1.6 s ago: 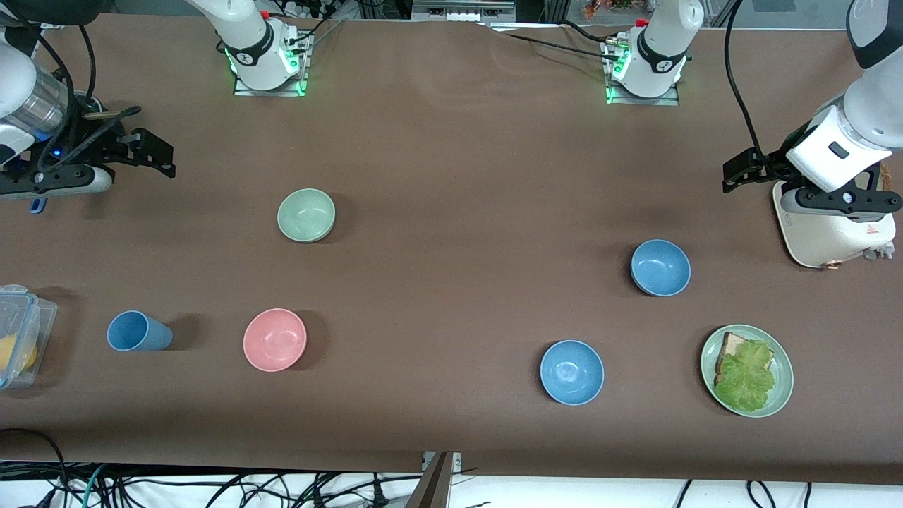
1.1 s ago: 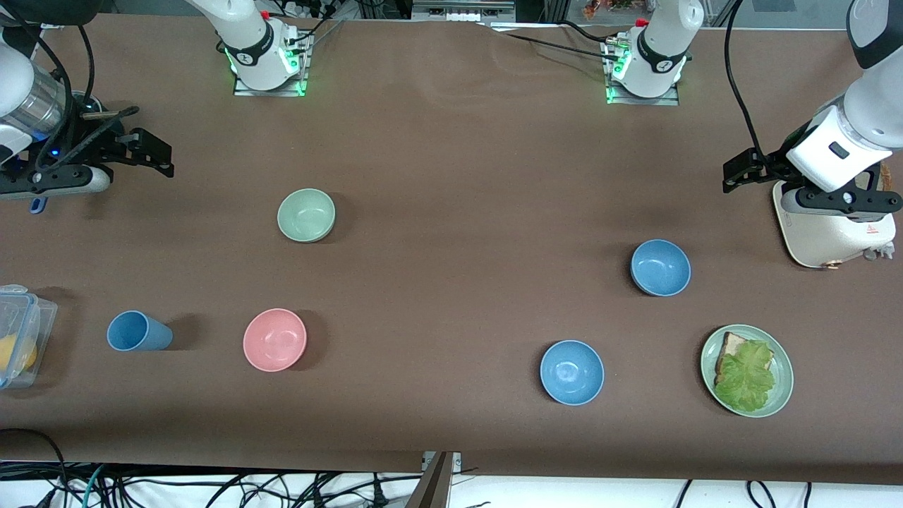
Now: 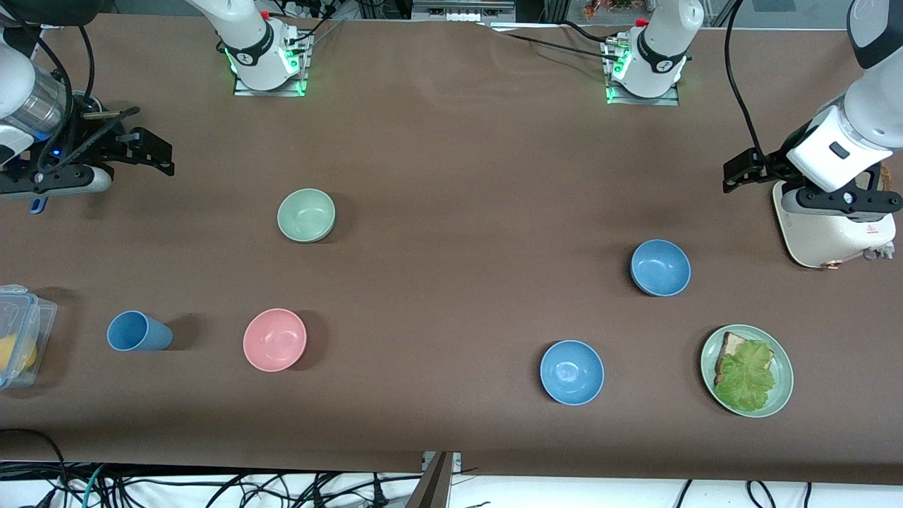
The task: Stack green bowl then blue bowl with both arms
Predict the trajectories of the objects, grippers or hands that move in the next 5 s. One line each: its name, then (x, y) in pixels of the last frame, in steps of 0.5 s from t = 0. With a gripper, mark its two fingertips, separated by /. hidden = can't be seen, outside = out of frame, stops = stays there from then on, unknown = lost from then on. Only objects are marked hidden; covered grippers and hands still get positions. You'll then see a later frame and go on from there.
green bowl: (306, 216) (306, 216) (306, 216) (306, 216) (306, 216) (306, 216) (306, 216) (306, 216) (306, 216) (306, 216) (348, 220)
robot's right gripper: (116, 176)/(170, 171) (119, 175)/(174, 170) (119, 175)/(174, 170) (119, 175)/(174, 170) (120, 176)/(174, 170) (121, 176)/(175, 170) (167, 207)/(214, 201) (232, 215)/(272, 211) (255, 219)/(292, 217) (268, 222)/(297, 220) (287, 220)/(290, 220)

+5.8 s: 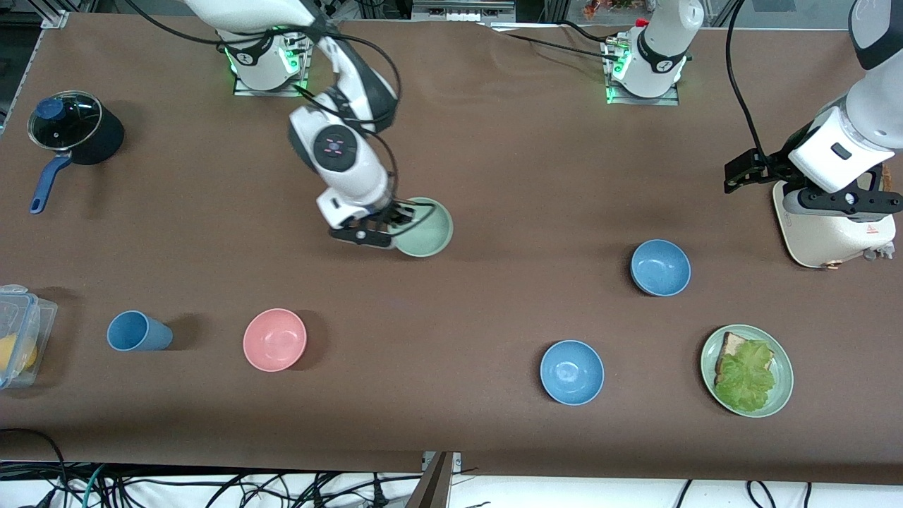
green bowl: (422, 227) (458, 236) (474, 240) stops
blue bowl: (660, 268) (660, 268) (660, 268) (660, 268) (660, 268) (660, 268) (660, 268) (660, 268) (659, 266) (658, 264) (640, 258)
robot's left gripper: (728, 188)/(780, 190) (728, 188)/(780, 190) (728, 188)/(780, 190) (728, 188)/(780, 190) (727, 188)/(780, 190) (725, 186)/(777, 188) (723, 193)/(773, 195) (686, 245)/(727, 248) (673, 261)/(708, 265) (674, 262)/(683, 263) (677, 262)/(679, 262)
robot's right gripper: (390, 223)/(392, 223) (451, 230)/(453, 231) (416, 243)/(442, 252) (292, 239)/(337, 247) (165, 227)/(213, 228) (164, 206)/(212, 208) (139, 188)/(189, 191) (138, 188)/(189, 191) (118, 189)/(171, 192) (121, 181)/(174, 184) (121, 182)/(175, 184)

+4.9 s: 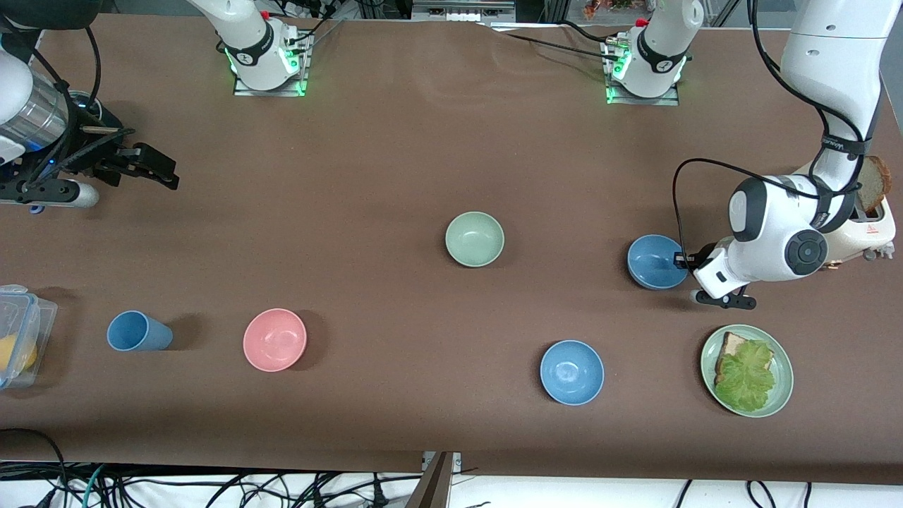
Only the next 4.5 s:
blue bowl: (657, 262) (598, 247) (538, 232) (490, 223) (475, 230) stops
robot's left gripper: (676, 264)/(679, 264) (654, 251)/(656, 252) (565, 227)/(567, 227) (513, 224)/(516, 223) (500, 231)/(502, 230) (495, 236)/(504, 235) (501, 242)/(538, 236) (602, 220)/(649, 218) (718, 190)/(773, 196) (757, 166)/(812, 168)

